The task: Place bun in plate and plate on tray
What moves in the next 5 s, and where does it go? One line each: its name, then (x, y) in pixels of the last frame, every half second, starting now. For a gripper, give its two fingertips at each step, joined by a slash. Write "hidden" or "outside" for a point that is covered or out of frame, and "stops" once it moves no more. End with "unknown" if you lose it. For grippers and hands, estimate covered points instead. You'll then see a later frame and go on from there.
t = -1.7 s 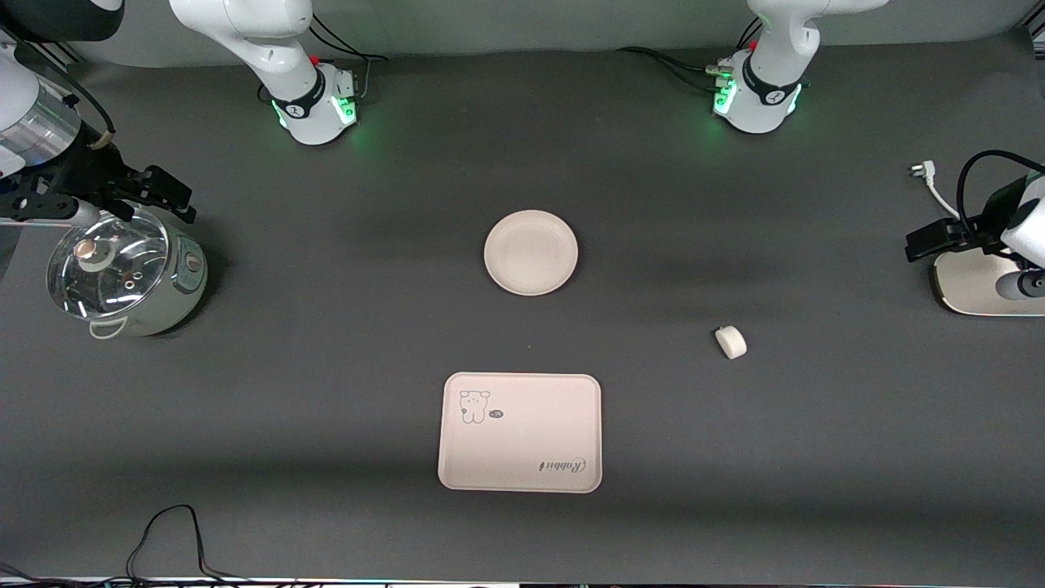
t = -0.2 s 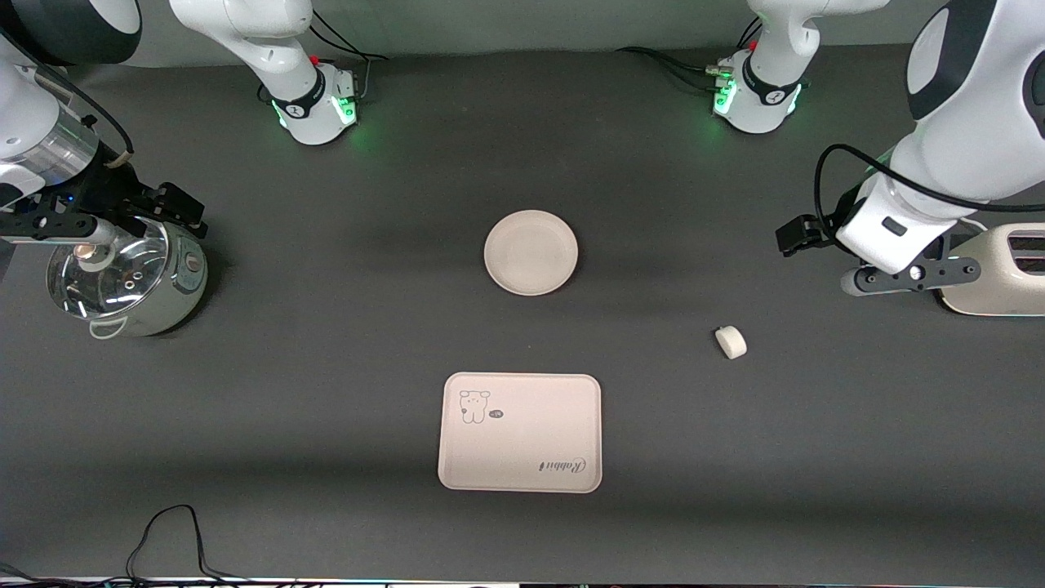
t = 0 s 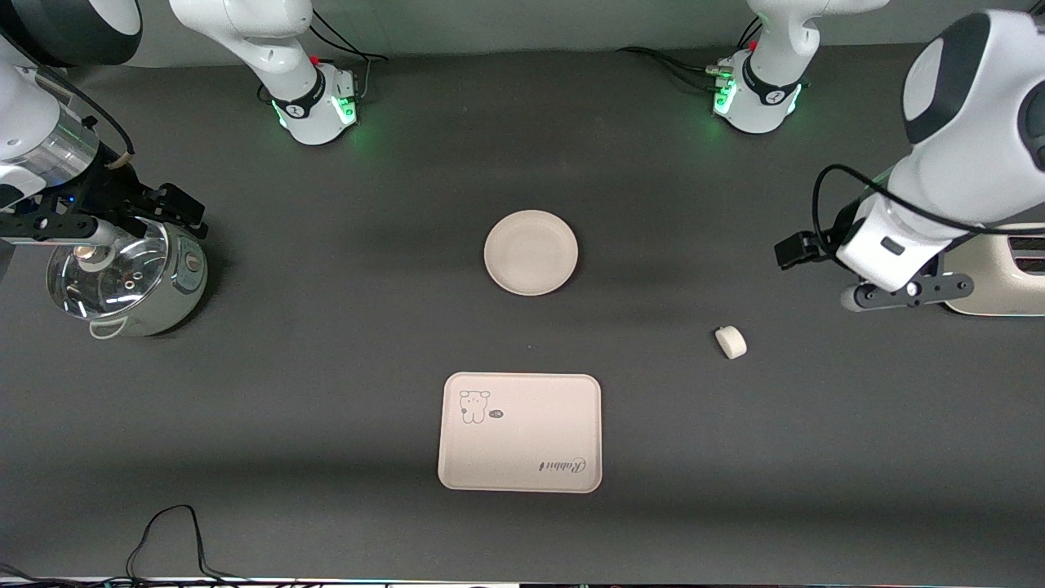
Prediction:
white bun: (731, 341) (731, 341) (731, 341) (731, 341) (732, 342) (744, 340) (802, 298) (798, 224) hidden hidden hidden
robot's left gripper: (785, 263)/(847, 255) (750, 310)/(800, 302) (734, 338)/(778, 329) (720, 343)/(760, 335) (720, 341)/(745, 335) (728, 344)/(745, 340) (788, 291)/(812, 287) (777, 218)/(805, 215) (596, 245)/(622, 239) (527, 245)/(550, 240) (522, 248)/(542, 244)
robot's right gripper: (147, 233)/(203, 234) (149, 235)/(205, 236) (158, 236)/(214, 236) (228, 252)/(281, 253) (242, 252)/(294, 253) (249, 243)/(302, 243) (244, 243)/(297, 243) (252, 248)/(302, 249) (255, 256)/(303, 256) (263, 260)/(311, 260) (279, 260)/(328, 258)

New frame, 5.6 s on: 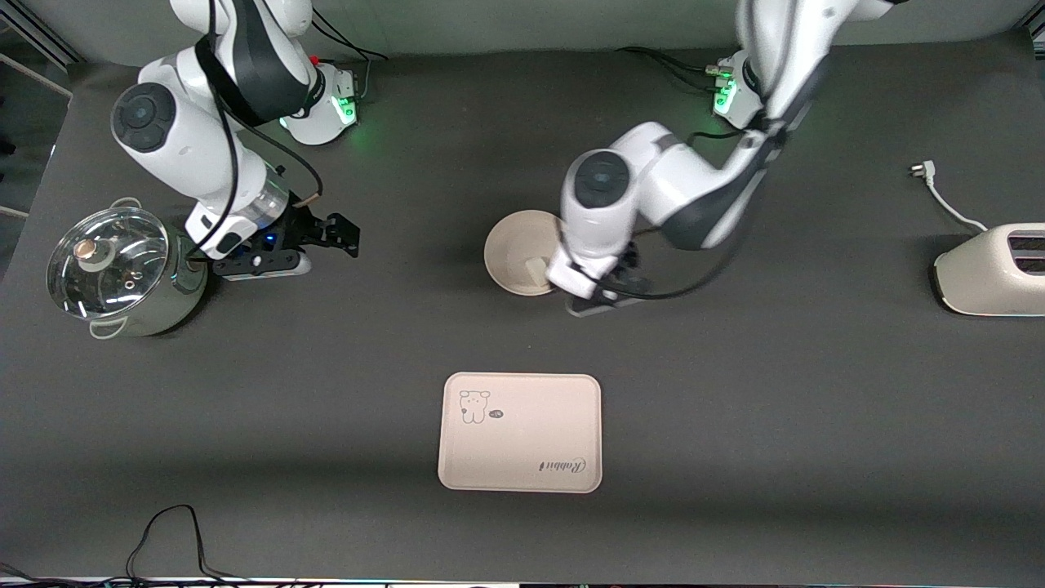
white bun: (537, 271) (537, 271) (537, 271) (537, 271) (537, 271) (537, 271) (543, 293) (545, 318) (513, 382) (514, 438) (518, 469)
round beige plate: (531, 253) (531, 253) (531, 253) (531, 253) (531, 253) (531, 253) (539, 274) (544, 295) (509, 356) (512, 414) (518, 445)
robot's left gripper: (569, 288)/(616, 276) (772, 328)/(828, 313) (870, 282)/(932, 269) (863, 279)/(926, 267) (860, 263)/(926, 254) (848, 259)/(911, 250) (838, 256)/(902, 249) (836, 261)/(898, 254) stops
robot's right gripper: (306, 257)/(355, 252) (353, 263)/(400, 255) (404, 261)/(448, 254) (434, 267)/(477, 264) (465, 261)/(502, 260) (482, 263)/(501, 262) (495, 272)/(498, 272) (495, 289)/(497, 289) (455, 354)/(457, 354) (458, 410)/(460, 410) (473, 436)/(475, 436)

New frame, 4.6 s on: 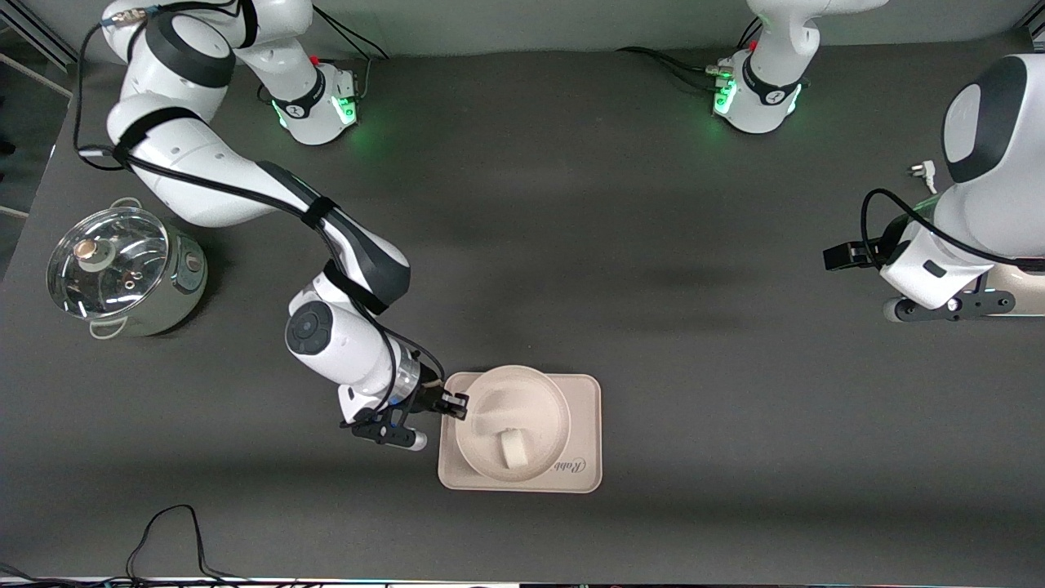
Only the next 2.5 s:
white bun: (514, 448) (519, 473) stops
round beige plate: (513, 423) (519, 450) stops
robot's right gripper: (462, 416)/(464, 416) (471, 438)/(473, 438) (472, 442)/(481, 444) (416, 439)/(459, 448) (279, 400)/(331, 409) (116, 286)/(172, 294)

